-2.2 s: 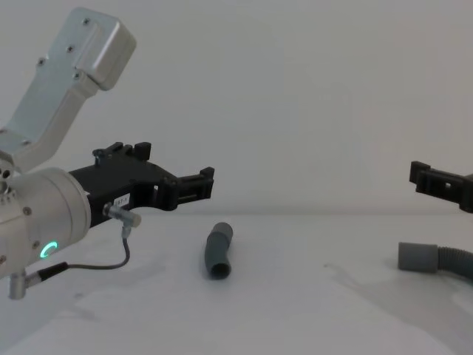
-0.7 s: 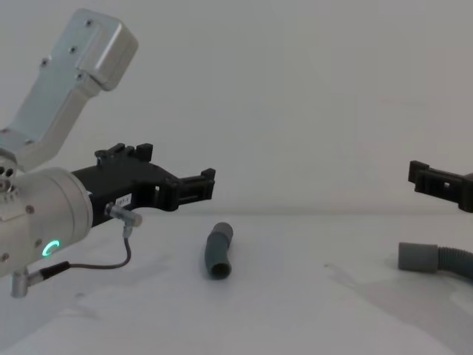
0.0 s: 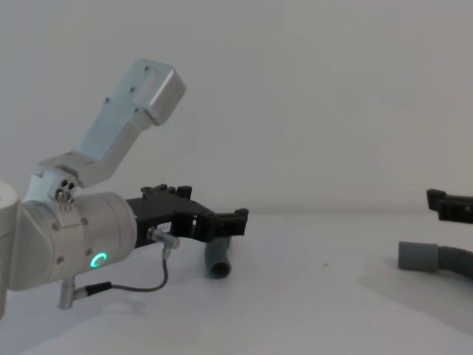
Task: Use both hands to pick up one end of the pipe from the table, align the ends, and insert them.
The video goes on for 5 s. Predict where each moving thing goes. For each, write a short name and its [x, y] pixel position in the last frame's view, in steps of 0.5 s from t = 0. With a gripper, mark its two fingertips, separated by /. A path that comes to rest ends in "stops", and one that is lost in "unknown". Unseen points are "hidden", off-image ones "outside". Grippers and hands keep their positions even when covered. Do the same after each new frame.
left gripper: [185, 195]/[243, 222] [180, 203]/[239, 226] [180, 211]/[242, 226] [181, 219]/[244, 226] [184, 224]/[246, 230] [184, 228]/[246, 235] [182, 231]/[242, 240] [181, 232]/[241, 240] stops
right gripper: [432, 202]/[472, 180] [472, 220]/[472, 204] outside outside outside outside [468, 277]/[472, 254] [465, 279]/[472, 255] [463, 280]/[472, 256] stops

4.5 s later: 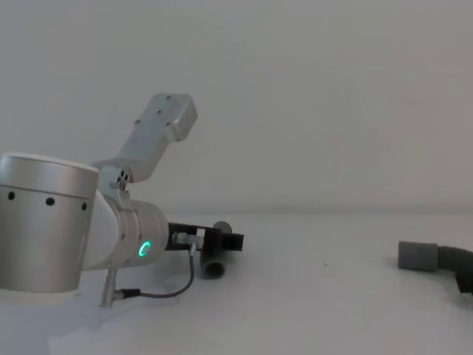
grey hose with white connector: [215, 248] [215, 248] [215, 248] [215, 248] [215, 248] [214, 248] [214, 248] [209, 246] [206, 246] stops
left gripper: [179, 234]/[239, 242] [179, 234]/[239, 242] [179, 234]/[239, 242] [179, 234]/[239, 242] [179, 234]/[239, 242] [181, 234]/[237, 242] [184, 234]/[234, 241] [194, 236]/[226, 240] [200, 237]/[222, 240] [200, 237]/[222, 240] [201, 233]/[225, 237]
right gripper: [460, 282]/[472, 257] [460, 282]/[472, 257] [460, 282]/[472, 257] [460, 282]/[472, 257] [460, 282]/[472, 257] [460, 282]/[472, 257] [460, 282]/[472, 257] [461, 281]/[472, 258] [466, 280]/[472, 259] [472, 278]/[472, 260] outside

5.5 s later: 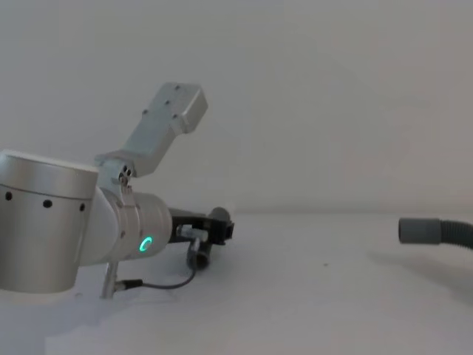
grey hose with white connector: [208, 236] [231, 211] [259, 196] [282, 184] [290, 181] [294, 176] [304, 189] [311, 201] [313, 206] stops
grey corrugated hose with socket: [441, 232] [447, 185] [450, 181] [449, 184] [446, 164] [440, 162] [434, 157] [431, 168] [433, 178] [439, 168] [438, 177]
left gripper: [206, 224]/[230, 231] [231, 194]/[255, 207] [263, 176]/[284, 193] [290, 164]/[308, 187] [300, 161]/[317, 186] [302, 156]/[320, 182] [313, 168]/[328, 195] [321, 179]/[335, 209] [325, 183]/[337, 214] stops

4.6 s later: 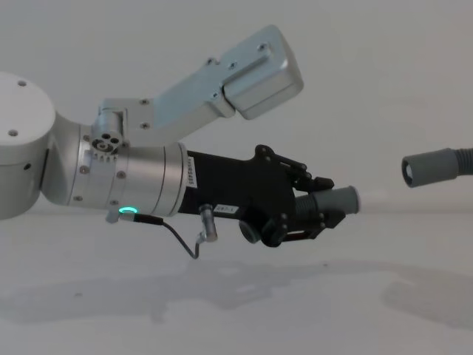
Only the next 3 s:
grey corrugated hose with socket: [441, 165] [437, 180] [433, 188] [432, 184] [431, 180] [429, 182] [428, 187]

